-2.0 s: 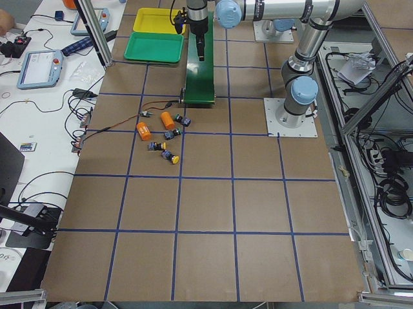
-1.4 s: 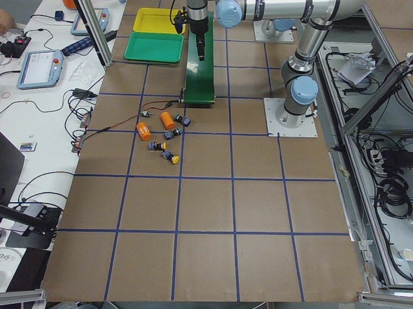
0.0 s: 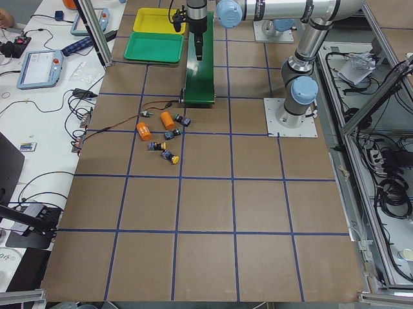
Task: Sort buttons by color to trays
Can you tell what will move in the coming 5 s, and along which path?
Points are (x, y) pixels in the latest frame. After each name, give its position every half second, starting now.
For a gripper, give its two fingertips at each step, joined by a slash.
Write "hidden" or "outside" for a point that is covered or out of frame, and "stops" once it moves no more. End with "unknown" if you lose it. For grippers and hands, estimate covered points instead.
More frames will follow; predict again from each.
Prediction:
robot's left gripper: (200, 61)/(199, 48) (199, 61)/(199, 48) (193, 73)/(190, 59) (174, 97)/(170, 83) (153, 118)/(150, 104) (145, 127)/(141, 113) (143, 131)/(140, 118) (143, 133)/(140, 120) stops

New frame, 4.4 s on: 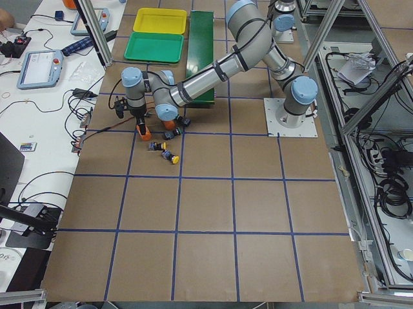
orange cylinder with white print: (143, 131) (143, 132) (144, 133) (144, 132) (145, 123) (146, 115) (168, 101) (189, 89) (196, 89) stops
robot's left gripper: (144, 135)/(140, 122) (144, 135)/(140, 122) (144, 137)/(141, 124) (146, 140)/(142, 127) (146, 140)/(143, 128) (146, 126)/(144, 113) (168, 99)/(169, 87) (189, 96)/(191, 84) (196, 96)/(198, 84) (198, 97)/(199, 85) (197, 93)/(198, 81)

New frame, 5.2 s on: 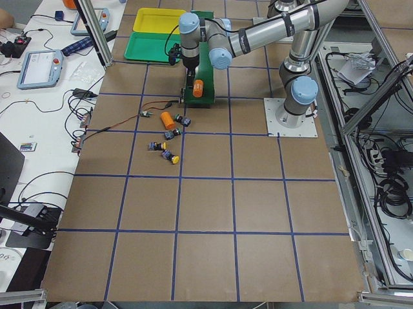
orange cylinder with white print: (198, 88) hidden hidden hidden hidden (199, 77) hidden hidden (199, 71) (200, 69) (200, 67)
plain orange cylinder: (167, 120) (167, 120) (167, 120) (167, 120) (167, 121) (168, 121) (169, 117) (172, 109) (183, 86) (189, 87) (195, 87)
robot's left gripper: (192, 89)/(193, 76) (173, 101)/(172, 86) (164, 117)/(160, 104) (167, 122)/(162, 109) (168, 125)/(163, 113) (169, 127)/(164, 115) (169, 126)/(164, 115) (169, 117)/(166, 105) (182, 92)/(182, 80) (195, 89)/(197, 77) (197, 92)/(199, 81)

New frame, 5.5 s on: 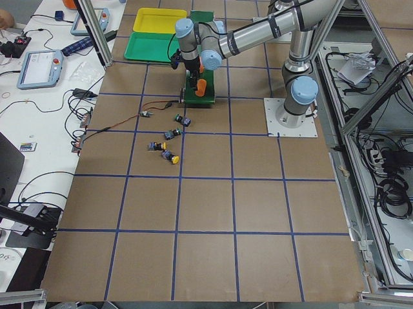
orange cylinder with white print: (200, 65) hidden hidden hidden (200, 57) (200, 55) (200, 53) (201, 52) hidden hidden hidden
plain orange cylinder: (201, 88) (198, 85) (196, 83) hidden hidden hidden hidden hidden hidden (197, 68) (199, 66)
green push button: (183, 120) (183, 120) (183, 120) (183, 120) (183, 120) (181, 118) (179, 116) (177, 115) (181, 104) (187, 88) (193, 89)
robot's left gripper: (196, 91)/(199, 79) (190, 94)/(192, 81) (178, 113)/(184, 100) (173, 122)/(181, 110) (176, 123)/(181, 114) (179, 124)/(184, 115) (180, 126)/(185, 117) (177, 122)/(180, 116) (178, 111)/(180, 105) (186, 94)/(187, 88) (194, 93)/(195, 88)

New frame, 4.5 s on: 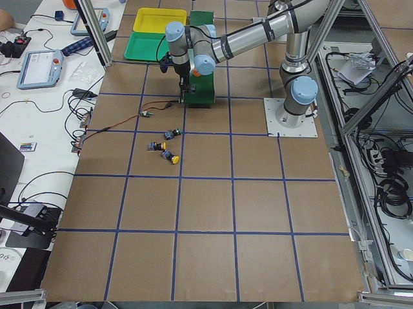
plain orange cylinder: (197, 68) (199, 66) (199, 64) (199, 62) (200, 61) (200, 59) (200, 57) (201, 55) (201, 53) (201, 51) hidden
green push button: (188, 88) (193, 89) (198, 90) (198, 88) hidden hidden hidden (198, 79) (198, 77) hidden hidden
green push button: (172, 134) (172, 134) (172, 134) (172, 134) (172, 134) (172, 134) (172, 134) (172, 133) (172, 129) (173, 113) (183, 100)
robot's left gripper: (187, 93)/(188, 88) (194, 93)/(195, 88) (196, 95)/(197, 87) (189, 93)/(192, 80) (179, 111)/(179, 97) (173, 128)/(172, 114) (173, 135)/(171, 122) (174, 139)/(172, 127) (173, 135)/(172, 129) (175, 121)/(175, 114) (186, 103)/(188, 97)

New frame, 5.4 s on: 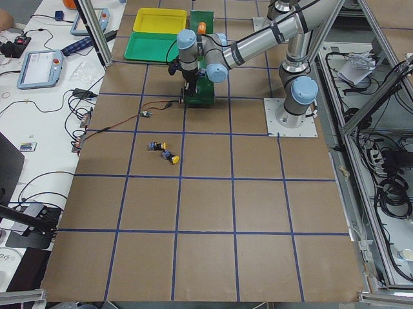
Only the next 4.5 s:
orange cylinder with white print: (201, 29) (202, 27) (202, 26) (202, 24) (202, 22) (202, 21) (202, 19) (202, 17) stops
green push button: (199, 71) (199, 69) (199, 67) (199, 65) (199, 63) (199, 61) (199, 59) (199, 57) (199, 56) hidden
green push button: (191, 91) (193, 91) (195, 91) (196, 88) (196, 86) (196, 83) (196, 81) (196, 78) (196, 76) (196, 74)
yellow push button: (157, 146) (157, 146) (157, 146) (157, 146) (157, 146) (157, 146) (157, 146) (158, 144) (165, 131) (183, 104)
robot's left gripper: (191, 97)/(194, 91) (195, 96)/(198, 90) (193, 97)/(199, 85) (179, 104)/(184, 91) (161, 127)/(164, 112) (153, 145)/(156, 130) (155, 149)/(157, 134) (157, 148)/(158, 140) (161, 136)/(162, 130) (178, 104)/(179, 99)

